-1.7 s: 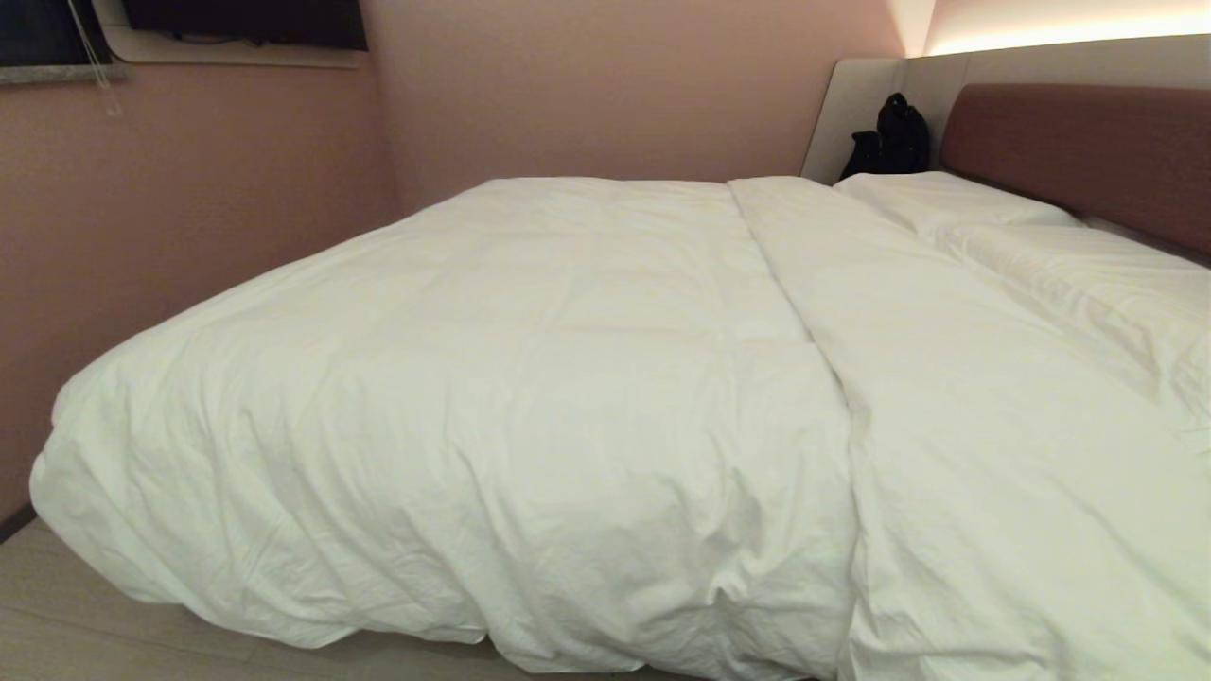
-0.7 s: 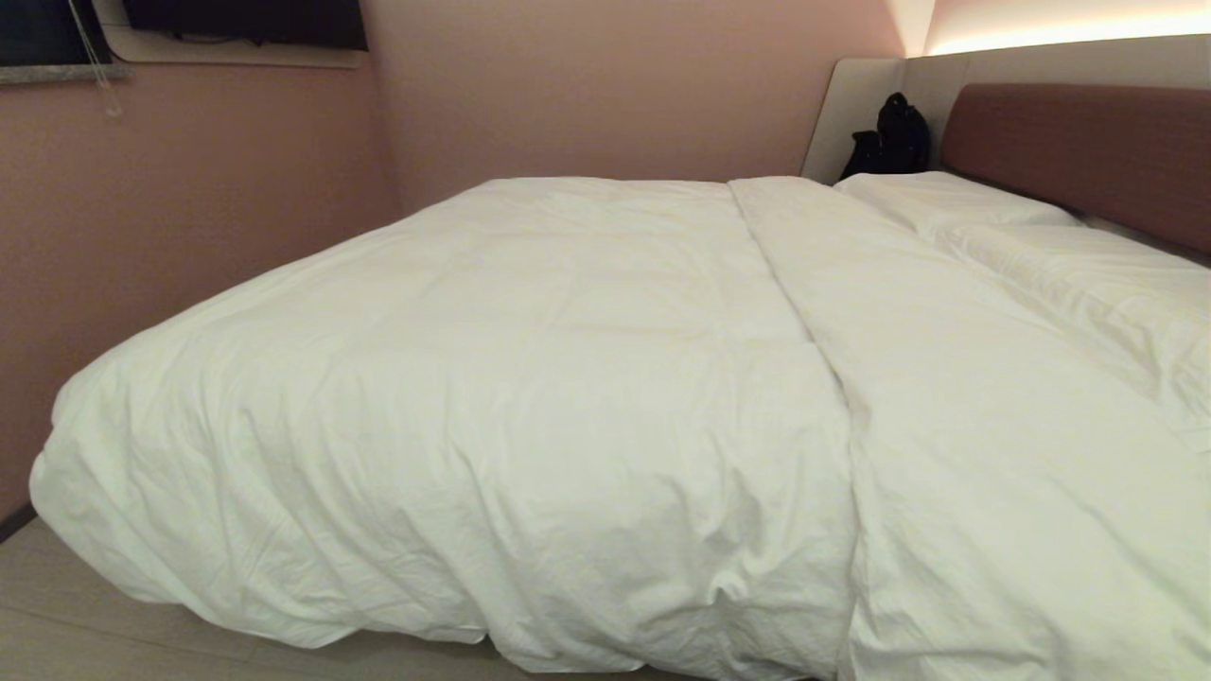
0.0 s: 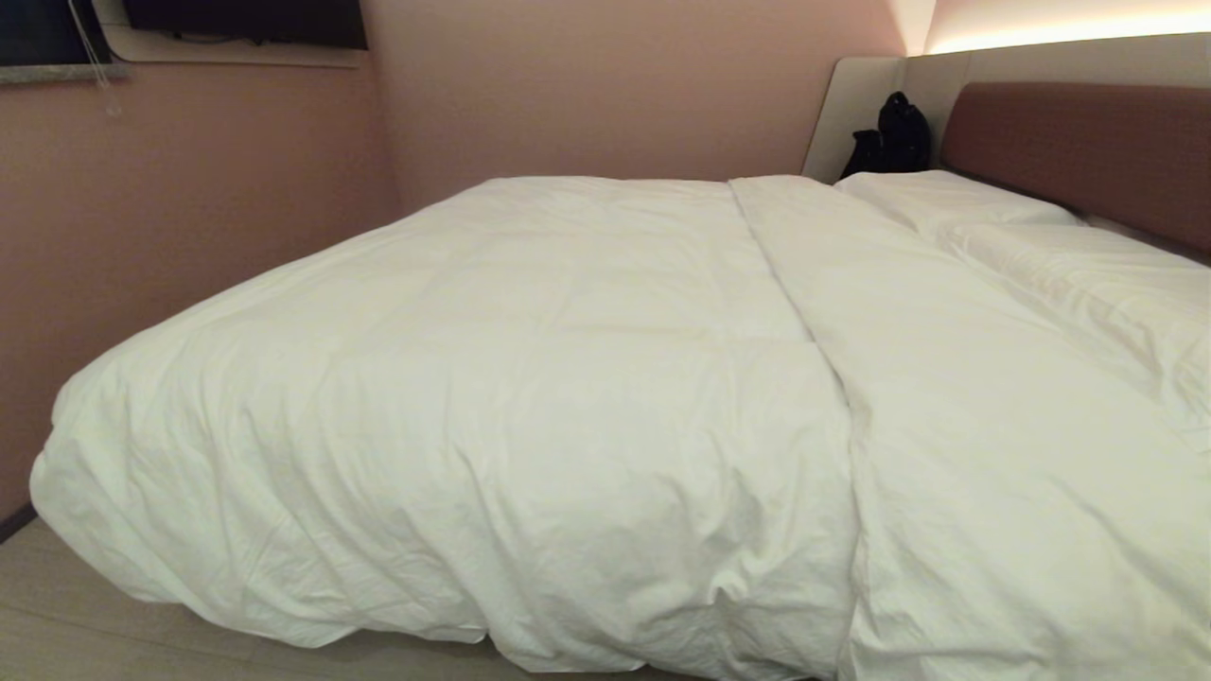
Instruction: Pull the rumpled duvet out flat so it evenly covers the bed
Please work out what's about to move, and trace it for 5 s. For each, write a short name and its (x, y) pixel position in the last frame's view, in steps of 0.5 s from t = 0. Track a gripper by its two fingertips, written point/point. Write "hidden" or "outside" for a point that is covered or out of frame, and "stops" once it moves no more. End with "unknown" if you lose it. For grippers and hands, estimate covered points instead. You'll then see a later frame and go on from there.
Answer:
robot's right gripper: outside outside (1202, 667)/outside (1186, 664)/outside outside outside outside outside outside outside outside

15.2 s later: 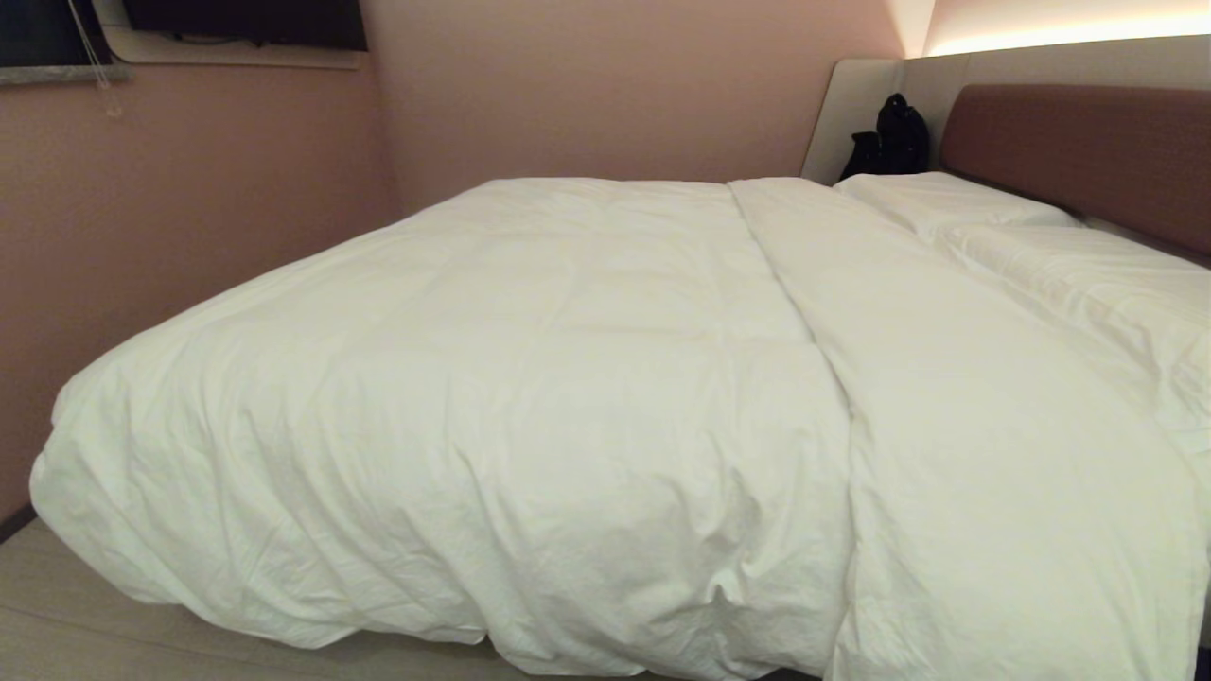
white duvet: (638, 431) (638, 431) (638, 431) (638, 431) (638, 431) (638, 431) (638, 431) (671, 431) (703, 431) (736, 431) (759, 428)

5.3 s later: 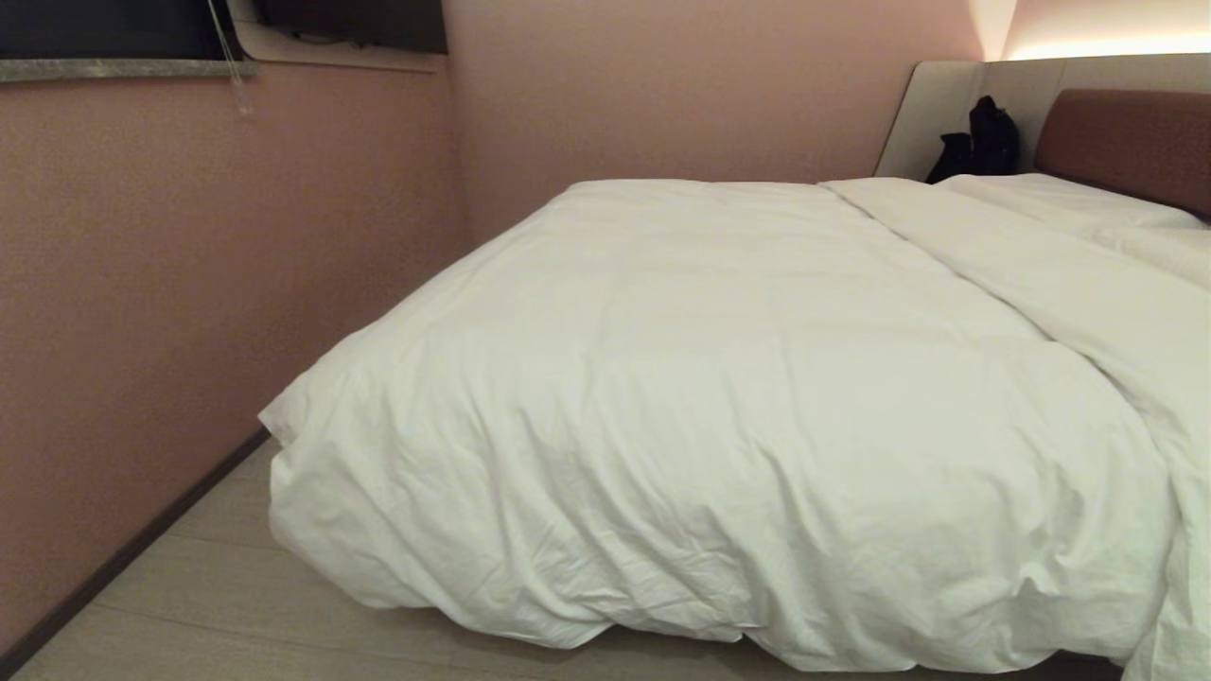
white duvet: (772, 426) (795, 422) (821, 417) (847, 412) (871, 405) (893, 400) (912, 397) (918, 396) (923, 394) (927, 388) (925, 371)

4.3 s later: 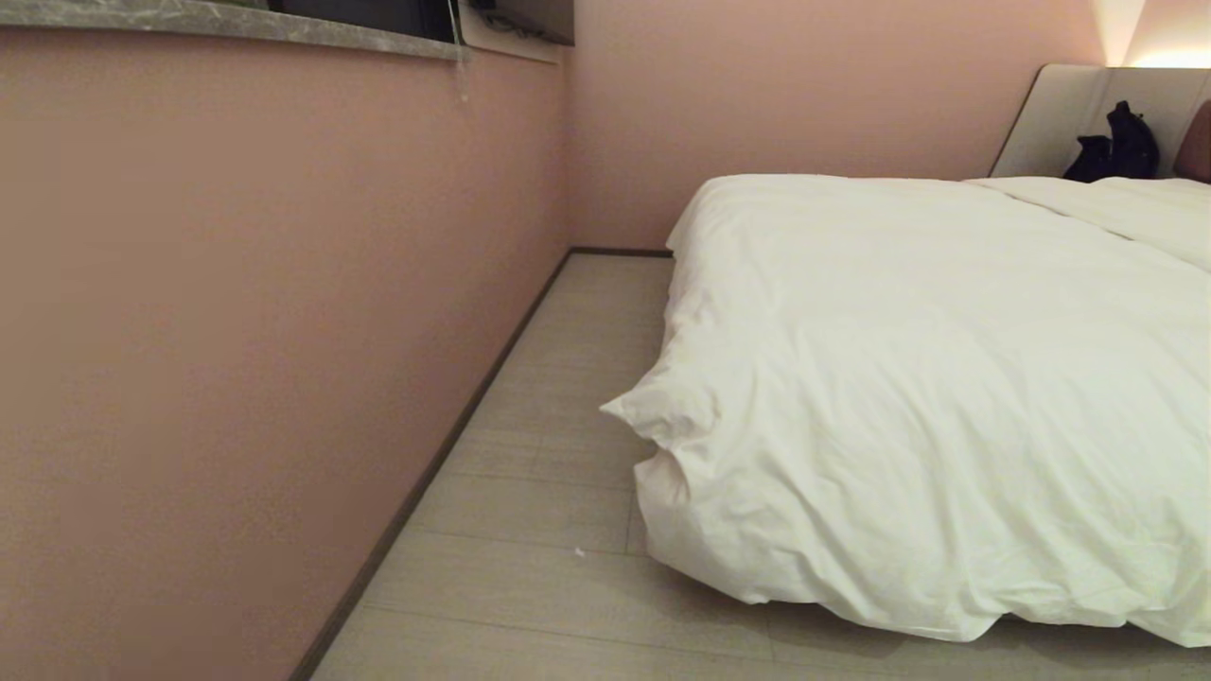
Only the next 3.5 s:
white duvet: (927, 393) (926, 377) (924, 360) stops

